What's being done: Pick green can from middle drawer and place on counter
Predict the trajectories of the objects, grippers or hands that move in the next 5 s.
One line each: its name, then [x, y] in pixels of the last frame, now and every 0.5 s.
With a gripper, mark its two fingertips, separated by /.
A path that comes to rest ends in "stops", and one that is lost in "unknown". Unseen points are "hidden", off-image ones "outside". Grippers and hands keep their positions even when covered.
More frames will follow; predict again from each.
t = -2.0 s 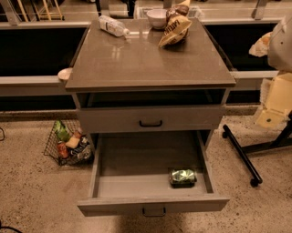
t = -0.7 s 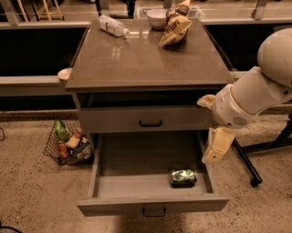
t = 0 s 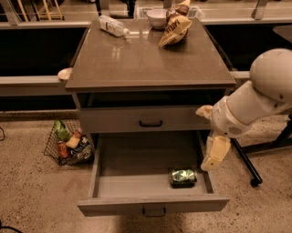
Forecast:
green can: [183, 177] [183, 177] [183, 177] [183, 177] [183, 177] [183, 177] [183, 177] [183, 177] [183, 177] [184, 174] [186, 171]
robot gripper: [197, 112]/[203, 168] [193, 124]/[200, 177] [189, 135]/[197, 185] [184, 144]/[194, 191] [181, 148]/[192, 190] [180, 151]/[190, 189] [181, 153]/[188, 190] [180, 157]/[185, 190] [180, 161]/[183, 189] [180, 162]/[182, 185] [181, 163]/[182, 181]

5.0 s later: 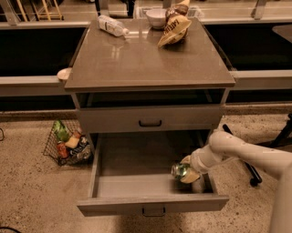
green can: [186, 171] [186, 170] [191, 162] [199, 150] [205, 141] [208, 132] [209, 119] [209, 107] [208, 93] [205, 80] [202, 68]
robot gripper: [181, 163]/[182, 181] [181, 163]/[182, 181] [186, 154]/[189, 173] [194, 142]/[198, 162] [199, 133]/[204, 154] [202, 123]/[207, 145] [201, 111]/[208, 133] [200, 98]/[208, 121] [198, 83]/[207, 107] [196, 70]/[203, 94] [192, 58]/[199, 82]

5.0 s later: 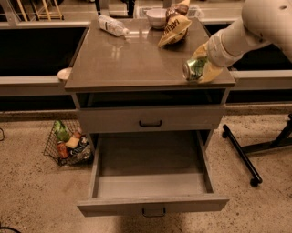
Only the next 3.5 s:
green can: [202, 68] [198, 65] [194, 61] [191, 58] [191, 55] [191, 52] [190, 51] [190, 50]
robot gripper: [192, 58]/[199, 82] [189, 55]/[195, 78] [185, 51]/[191, 74] [184, 48]/[188, 70] [184, 45]/[186, 66] [184, 42]/[186, 63] [184, 40]/[185, 62] [185, 39]/[185, 61]

